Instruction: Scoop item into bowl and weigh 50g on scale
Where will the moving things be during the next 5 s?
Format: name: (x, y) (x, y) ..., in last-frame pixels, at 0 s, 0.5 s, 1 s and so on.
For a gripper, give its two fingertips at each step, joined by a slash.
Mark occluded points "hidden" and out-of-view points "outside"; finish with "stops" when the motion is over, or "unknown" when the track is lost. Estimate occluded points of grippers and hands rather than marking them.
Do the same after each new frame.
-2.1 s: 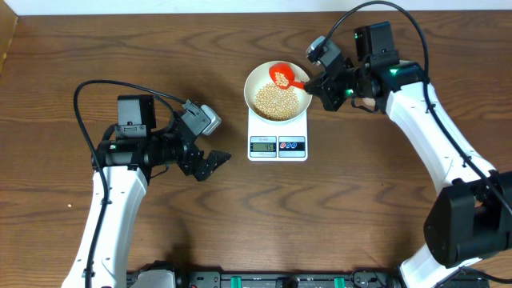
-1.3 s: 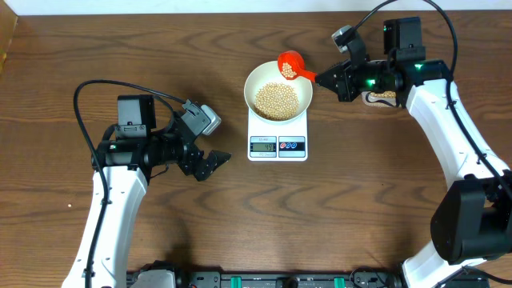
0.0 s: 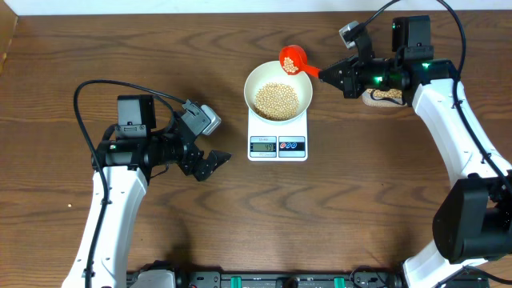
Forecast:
red measuring scoop: (298, 62) (295, 65) (292, 68) (292, 68) (293, 69) (293, 69) (294, 66) (304, 57) (308, 53) (314, 50) (324, 45)
robot's right gripper: (321, 74)/(321, 74) (315, 78)/(315, 78) (314, 79)/(314, 79) (314, 79)/(314, 79) (315, 77)/(315, 77) (315, 80)/(315, 80) (316, 78)/(316, 78) (330, 68)/(330, 68) (332, 67)/(332, 67) (328, 69)/(328, 69) (328, 67)/(328, 67)

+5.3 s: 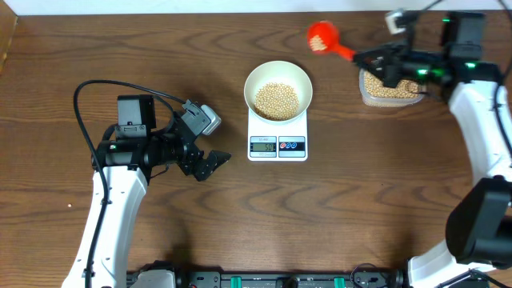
red measuring scoop: (330, 42) (358, 52) (386, 63) (402, 70) hidden (406, 71) (410, 78) (405, 87) (398, 88) (401, 92) (402, 91)
robot's right gripper: (361, 58)/(361, 58) (424, 77)/(424, 77) (418, 80)/(418, 80) (413, 86)/(413, 86) (411, 87)/(411, 87) (406, 88)/(406, 88) (420, 84)/(420, 84) (409, 90)/(418, 98) (401, 83)/(425, 105) (409, 90)/(440, 113) (408, 94)/(439, 117)

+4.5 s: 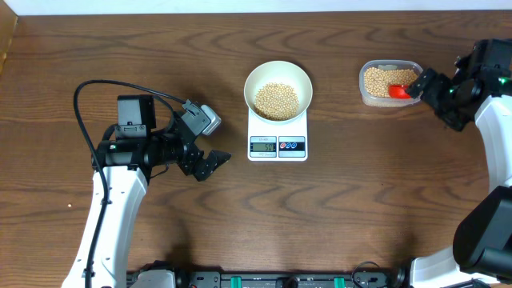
robot's right gripper: (409, 90)/(440, 113) (408, 94)/(439, 117) (405, 81)/(432, 101) (431, 62)/(471, 72) (445, 71)/(494, 79) (465, 95)/outside (439, 136)/(494, 146) (412, 149)/(458, 156) (400, 157)/(443, 164) stops

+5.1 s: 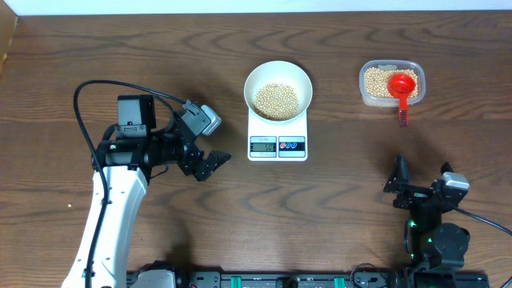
robot's left gripper: (205, 128)/(228, 157) (205, 128)/(228, 156) (195, 122)/(223, 159) (140, 132)/(191, 155) (115, 152)/(167, 152) (124, 161)/(170, 159) (128, 166)/(172, 163) stops

